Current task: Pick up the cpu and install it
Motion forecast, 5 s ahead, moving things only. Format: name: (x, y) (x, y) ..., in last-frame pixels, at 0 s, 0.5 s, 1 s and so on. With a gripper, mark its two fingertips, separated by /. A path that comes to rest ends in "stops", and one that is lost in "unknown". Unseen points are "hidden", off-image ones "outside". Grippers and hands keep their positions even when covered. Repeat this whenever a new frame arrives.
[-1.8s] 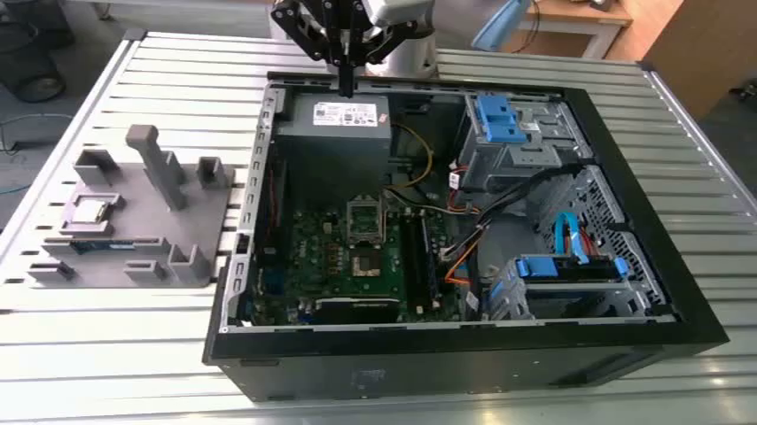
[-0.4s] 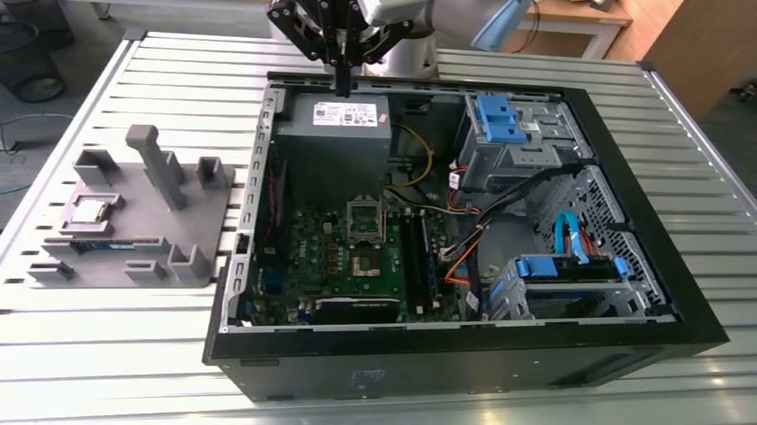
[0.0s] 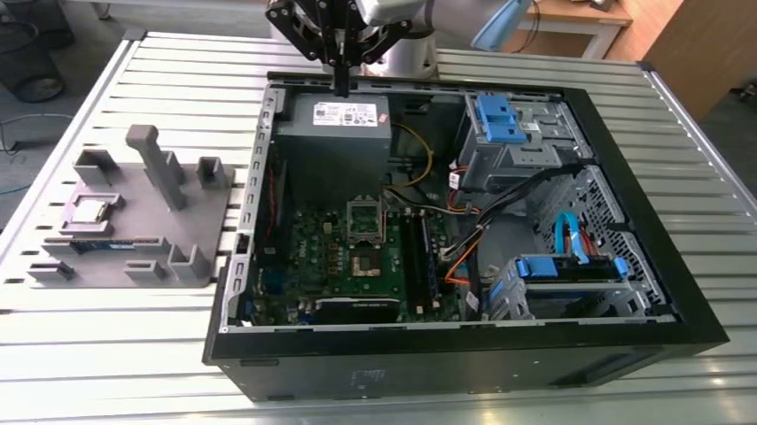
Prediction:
gripper: (344, 97)/(343, 97) (343, 97)/(342, 97) (342, 97)/(341, 97) (340, 97)/(340, 97) (338, 97)/(338, 97) (337, 97)/(336, 97) (335, 97)/(335, 97) (333, 97)/(333, 97) (330, 97)/(330, 97) stops

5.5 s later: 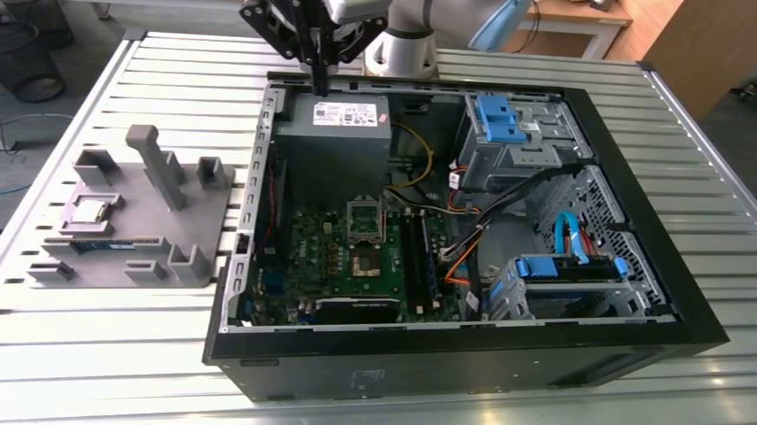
gripper: (323, 97)/(323, 97) (321, 97)/(320, 97) (318, 97)/(317, 97) (315, 97)/(315, 97) (311, 97)/(311, 97) (306, 97)/(306, 97) (302, 97)/(301, 97) (297, 97)/(297, 97) (293, 97)/(292, 97) (288, 97)/(288, 97) (284, 97)/(283, 97)

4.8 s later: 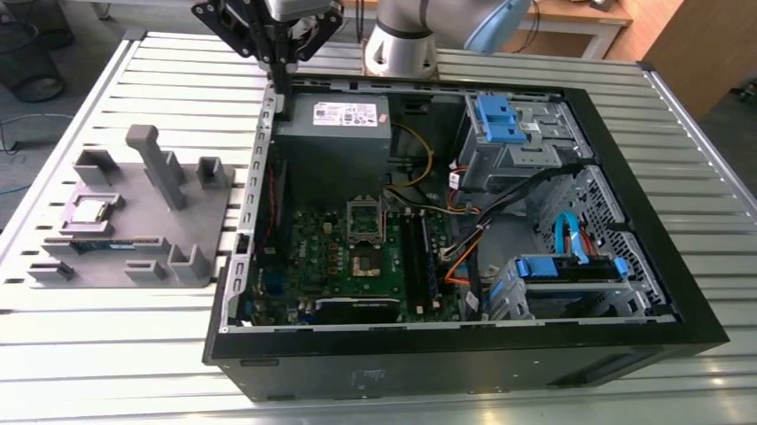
gripper: (286, 97)/(285, 97) (281, 97)/(280, 97) (277, 97)/(276, 97) (273, 97)/(272, 97) (269, 96)/(269, 96) (266, 96)/(266, 96) (264, 96)/(263, 96) (261, 96)/(261, 96) (259, 96)/(258, 96) stops

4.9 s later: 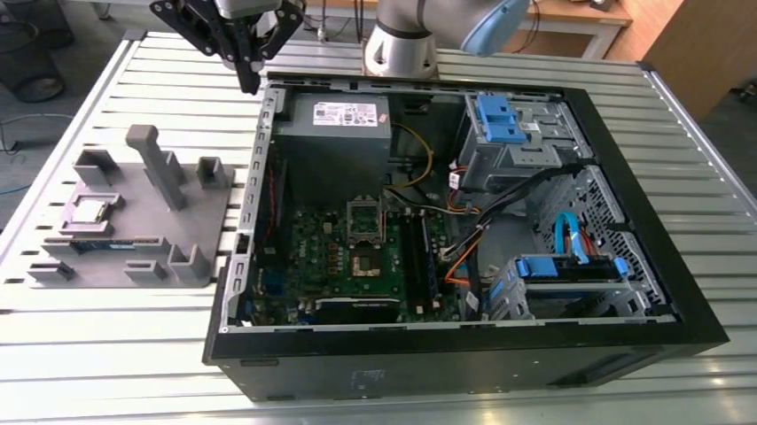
gripper: (254, 96)/(253, 96) (251, 96)/(250, 96) (248, 96)/(248, 96) (246, 96)/(246, 96) (245, 96)/(244, 96) (243, 96)/(242, 96) (240, 96)/(239, 96) (237, 96)/(237, 96) (235, 96)/(234, 96) stops

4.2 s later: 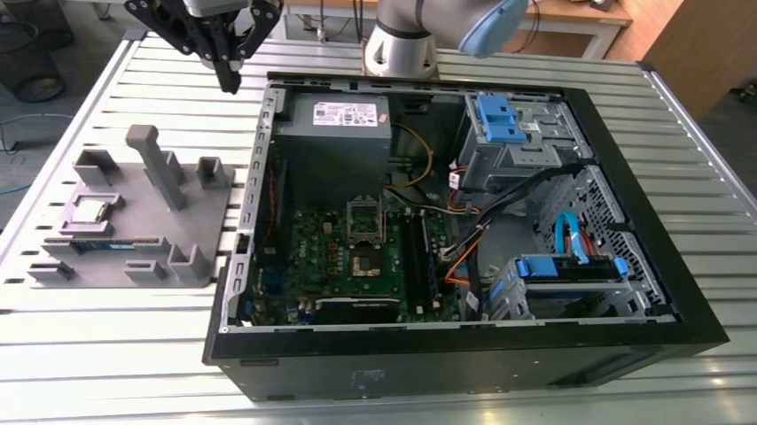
gripper: (234, 96)/(233, 96) (231, 96)/(231, 96) (229, 96)/(229, 96) (228, 96)/(227, 96) (226, 96)/(226, 96) (223, 96)/(222, 96) (218, 96)/(217, 96) (213, 96)/(213, 96) (210, 96)/(209, 96) (206, 96)/(205, 96) (202, 96)/(202, 96)

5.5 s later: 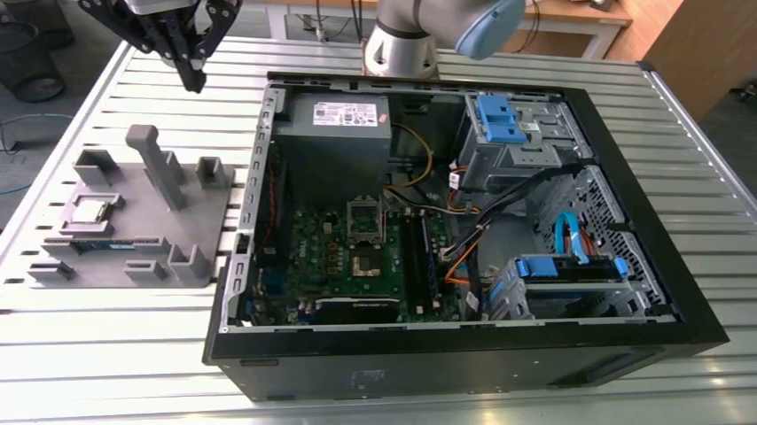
gripper: (198, 96)/(198, 96) (194, 96)/(194, 96) (190, 96)/(189, 96) (185, 96)/(185, 96) (178, 96)/(177, 96) (172, 96)/(171, 96) (165, 96)/(164, 96) (158, 96)/(158, 96) (152, 96)/(151, 96) (145, 97)/(144, 97) (137, 97)/(136, 97)

